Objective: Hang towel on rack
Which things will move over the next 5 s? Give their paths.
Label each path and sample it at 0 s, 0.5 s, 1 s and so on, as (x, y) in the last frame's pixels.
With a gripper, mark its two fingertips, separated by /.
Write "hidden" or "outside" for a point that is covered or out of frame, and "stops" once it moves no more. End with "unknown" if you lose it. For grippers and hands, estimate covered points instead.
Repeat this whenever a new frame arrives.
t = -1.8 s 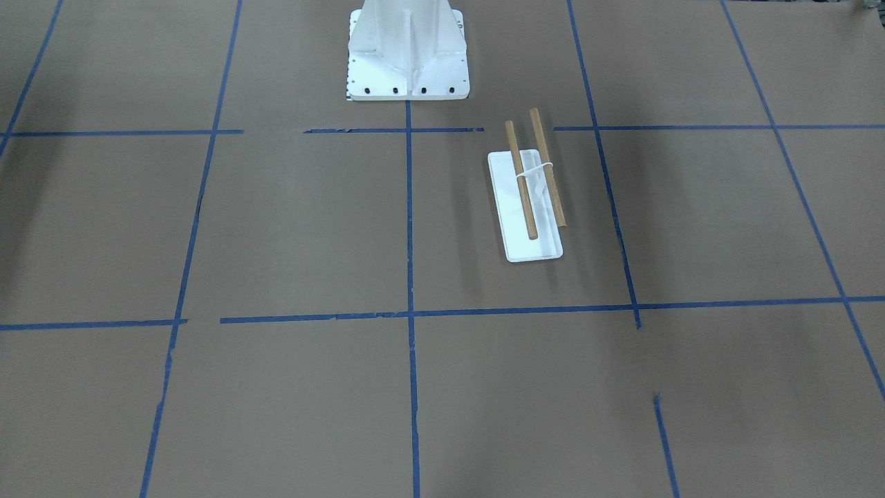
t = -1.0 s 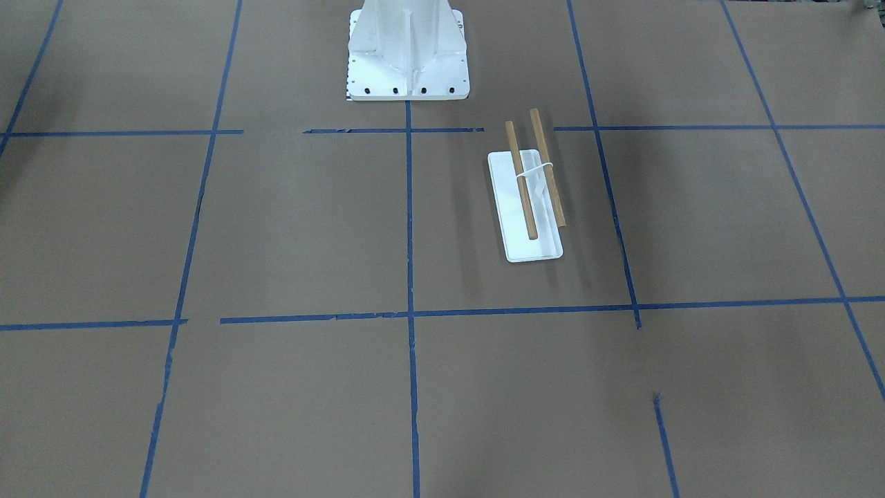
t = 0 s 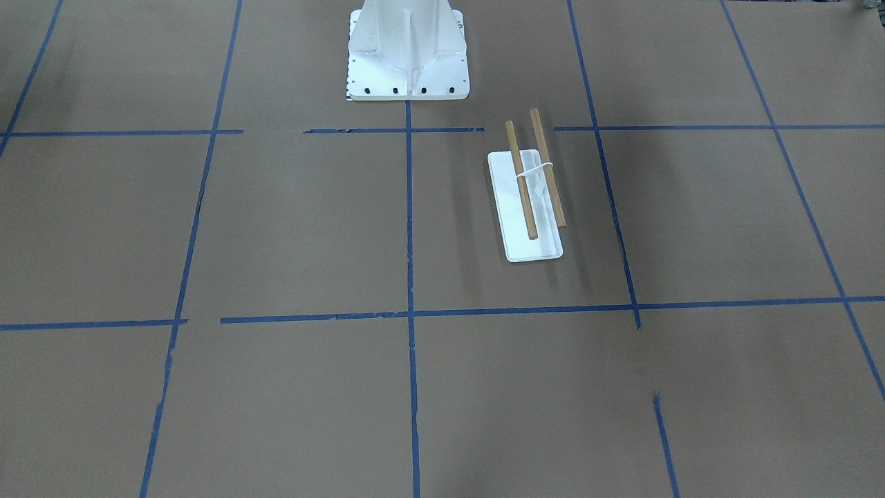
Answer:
purple towel: hidden hidden hidden hidden hidden hidden hidden hidden (81, 305) (204, 247) (327, 189)
robot's left gripper: outside outside outside outside outside outside outside outside outside (860, 246)/(810, 231) (766, 240)/(732, 220)
robot's right gripper: outside outside outside outside outside outside outside outside (54, 270)/(49, 272) (267, 227)/(263, 229) (381, 152)/(378, 155)

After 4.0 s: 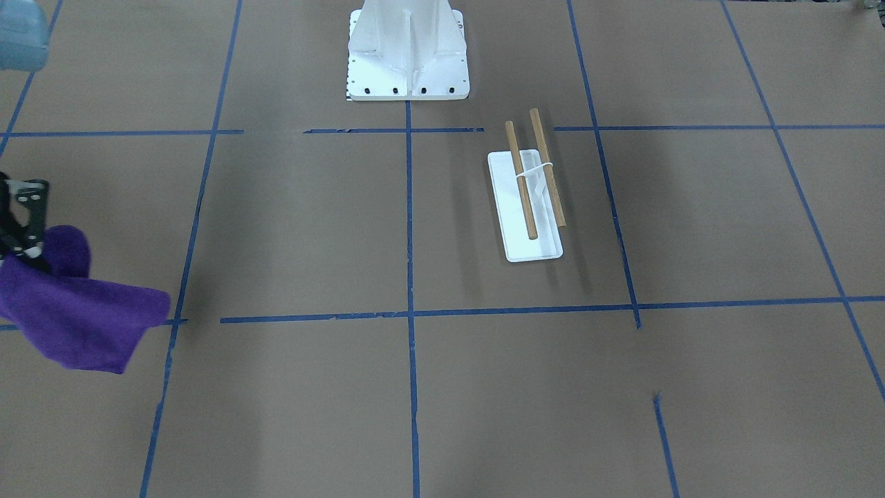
purple towel: (76, 307) (199, 249) (322, 191) (413, 146) (413, 138) (412, 130) (407, 130) (401, 133) (402, 133) (405, 134) (416, 141)
robot's left gripper: outside (865, 246)/(814, 231) (769, 240)/(735, 221) (647, 223)/(627, 204) (518, 179)/(494, 156) (483, 153)/(459, 130) (450, 133)/(424, 110) (440, 130)/(419, 113) (427, 119)/(426, 118) stops
robot's right gripper: (44, 271)/(39, 273) (260, 229)/(256, 232) (378, 155)/(375, 158) (413, 104)/(410, 107) (421, 75)/(418, 79) (408, 81)/(405, 86) (400, 89)/(397, 93) (397, 92)/(394, 96) (397, 92)/(394, 96) (398, 88)/(394, 94) (399, 61)/(358, 116)

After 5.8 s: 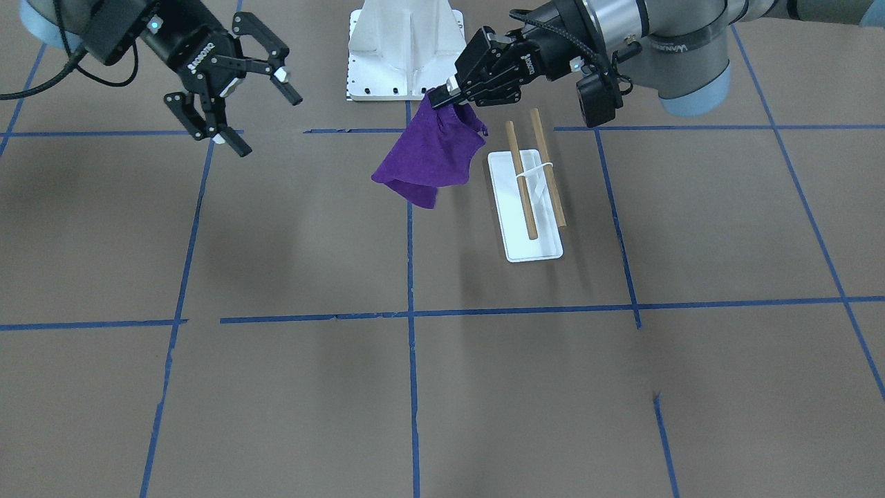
purple towel: (433, 152) (428, 169) (424, 185) (440, 180) (473, 178) (510, 179) (547, 180) (542, 186) (534, 193) stops
robot's left gripper: (431, 106)/(430, 105) (431, 123)/(431, 122) (419, 147)/(418, 146) (432, 144)/(431, 144) (472, 150)/(471, 150) (547, 143)/(546, 143) (587, 142)/(586, 142) (585, 155)/(578, 155) (602, 141)/(558, 139) (654, 151)/(596, 150) (722, 157)/(657, 157)
robot's right gripper: (295, 108)/(249, 154) (149, 144)/(91, 181) (61, 181)/outside (10, 186)/outside outside outside outside outside outside outside outside

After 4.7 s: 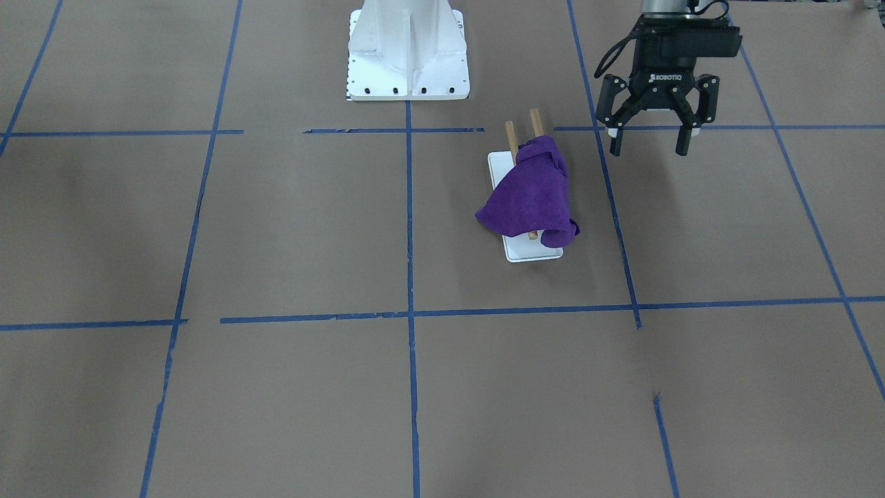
robot's left gripper: (681, 156)/(620, 156) (750, 160)/(682, 159) (879, 191)/(803, 185) outside outside outside outside stops

